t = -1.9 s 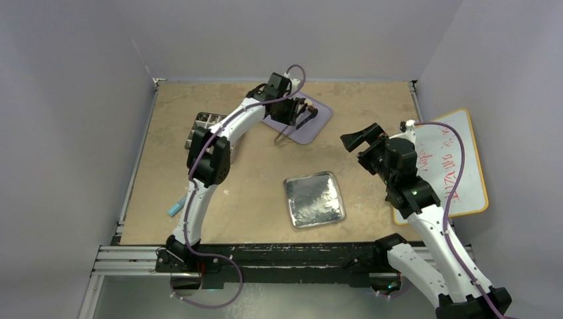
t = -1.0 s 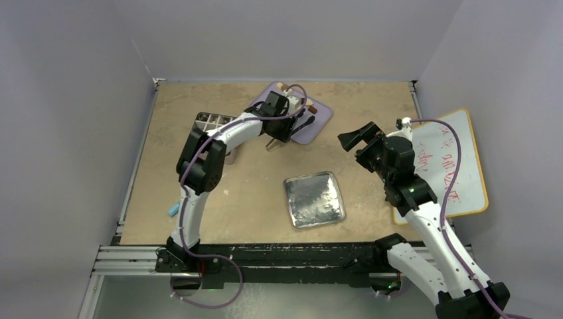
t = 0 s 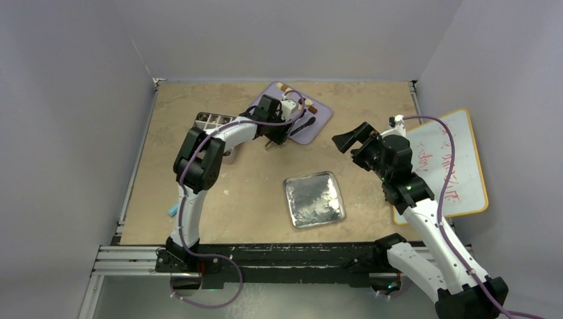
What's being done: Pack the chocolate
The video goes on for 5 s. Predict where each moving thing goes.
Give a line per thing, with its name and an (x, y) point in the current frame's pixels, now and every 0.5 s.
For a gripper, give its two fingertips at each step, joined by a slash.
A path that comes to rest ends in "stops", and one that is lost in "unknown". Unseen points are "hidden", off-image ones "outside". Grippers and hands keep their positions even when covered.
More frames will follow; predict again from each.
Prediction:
black-tipped metal tongs: (288, 130) (283, 131) (278, 133) (273, 142) (269, 155) (265, 166) (264, 167) (276, 149) (278, 149) (278, 144) (278, 141)
robot's left gripper: (275, 132)/(285, 140) (278, 137)/(282, 141) (272, 143)/(277, 146) (259, 163)/(265, 165) (254, 170)/(267, 173) (259, 167)/(268, 169) (260, 169)/(267, 171) (273, 152)/(280, 154) (277, 151)/(284, 154) (274, 147)/(284, 151) (275, 145)/(284, 149)
robot's right gripper: (335, 137)/(352, 149) (334, 136)/(351, 149) (333, 138)/(349, 150) (325, 143)/(341, 156) (324, 145)/(340, 157) (323, 145)/(339, 158) (316, 144)/(329, 158) (299, 133)/(309, 149) (288, 130)/(293, 141) (288, 133)/(289, 137) (290, 131)/(291, 136)

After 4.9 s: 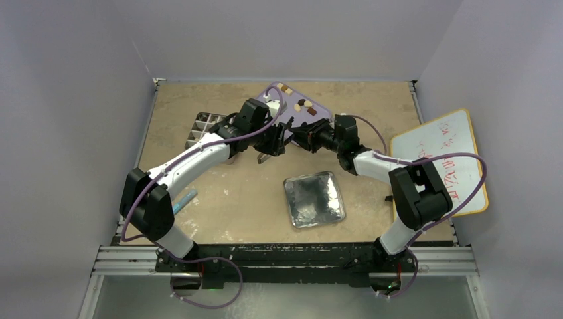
black-tipped metal tongs: (278, 141) (280, 139) (280, 138) (282, 132) (289, 126) (299, 122) (299, 120) (300, 120) (296, 119) (291, 119) (280, 118)
brown rectangular chocolate: (312, 111) (312, 111) (312, 111) (312, 111) (312, 111) (312, 111) (312, 111) (313, 109) (309, 107) (304, 104) (293, 101)
robot's left gripper: (275, 147)/(284, 150) (276, 141)/(284, 144) (277, 141)/(285, 145) (278, 143)/(284, 146) (284, 129)/(291, 132) (295, 128)/(302, 130) (292, 122)/(300, 124) (294, 124)/(301, 127) (295, 124)/(301, 126) (292, 123)/(297, 125) (280, 121)/(286, 122)
robot's right gripper: (290, 130)/(291, 135) (291, 129)/(291, 134) (291, 129)/(291, 134) (292, 130)/(293, 137) (316, 124)/(325, 142) (337, 137)/(352, 152) stops

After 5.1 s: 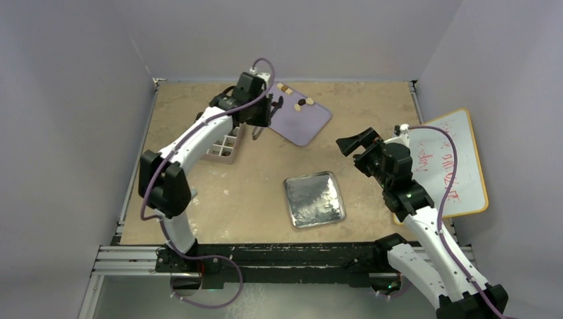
black-tipped metal tongs: (267, 117) (226, 128) (221, 141) (221, 143) (222, 134) (242, 119) (288, 117) stops
robot's left gripper: (263, 122)/(270, 122) (223, 138)/(229, 138) (216, 148)/(222, 147) (215, 150)/(223, 149) (215, 146)/(223, 145) (251, 116)/(258, 116) (281, 121)/(289, 122) (285, 122)/(293, 123) (286, 124)/(292, 125) (285, 127)/(289, 128) (283, 121)/(290, 122)

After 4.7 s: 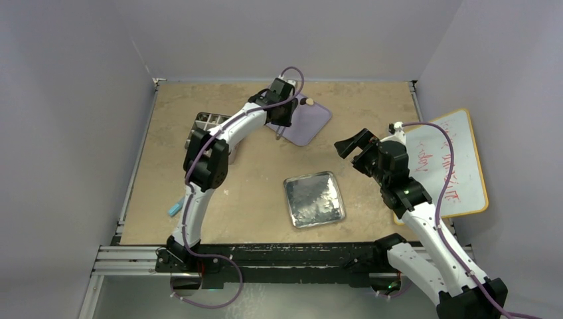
black-tipped metal tongs: (289, 119) (289, 117) (287, 116) (286, 117) (285, 117) (278, 118) (250, 123) (232, 121) (250, 107) (284, 109) (289, 114)
cream oval chocolate: hidden hidden (295, 104) (294, 104) (293, 103) (285, 103) (277, 103) hidden hidden hidden hidden
robot's left gripper: (284, 123)/(289, 124) (283, 120)/(291, 122) (282, 120)/(289, 121) (284, 120)/(289, 121) (282, 122)/(287, 122) (277, 124)/(282, 125) (252, 127)/(258, 127) (221, 135)/(228, 134) (246, 114)/(252, 114) (284, 115)/(290, 116) (286, 117)/(292, 120)

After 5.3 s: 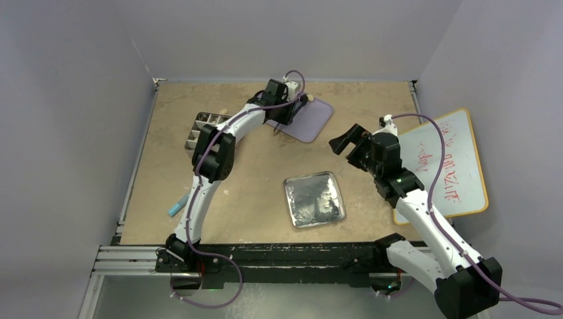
black-tipped metal tongs: (289, 115) (294, 115) (300, 114) (302, 111) (307, 107) (306, 110) (305, 113) (283, 119) (244, 128) (209, 137) (202, 142)
cream round chocolate: (311, 97) (315, 100) (319, 104) (321, 105) (321, 105) (320, 103) (319, 101) hidden hidden hidden hidden
robot's left gripper: (285, 119)/(292, 121) (287, 117)/(292, 119) (294, 118)/(301, 121) (299, 111)/(305, 113) (303, 108)/(310, 110) (302, 119)/(308, 122) (303, 121)/(308, 122) (298, 111)/(302, 113) (256, 128)/(261, 129) (206, 145)/(212, 144) (199, 152)/(205, 151)

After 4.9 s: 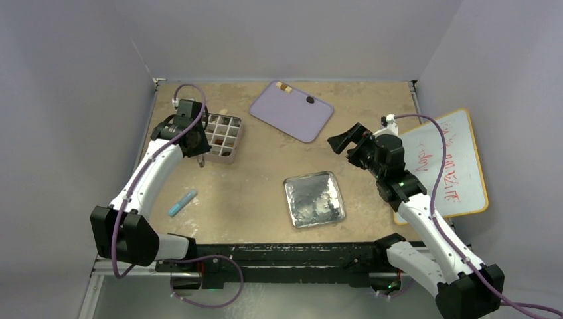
black-tipped metal tongs: (202, 142) (201, 144) (201, 145) (200, 138) (232, 143) (250, 156) (260, 170) stops
square silver tin lid: (314, 199) (314, 199) (314, 199) (314, 199) (314, 199) (314, 199) (314, 199) (314, 199) (314, 199) (313, 192) (288, 153)
robot's left gripper: (199, 152)/(205, 150) (197, 155)/(203, 154) (193, 160)/(202, 157) (194, 154)/(202, 151) (232, 144)/(239, 144) (251, 153)/(258, 154) (255, 175)/(264, 176) (251, 168)/(271, 166) (212, 139)/(236, 134) (209, 140)/(232, 138) (228, 135)/(246, 138)
robot's right gripper: (330, 139)/(348, 149) (329, 139)/(347, 149) (329, 138)/(347, 149) (329, 138)/(347, 149) (329, 148)/(348, 159) (324, 167)/(343, 174) (301, 184)/(313, 185) (286, 195)/(294, 194) (281, 190)/(286, 189) (285, 180)/(285, 180) (277, 134)/(277, 134)

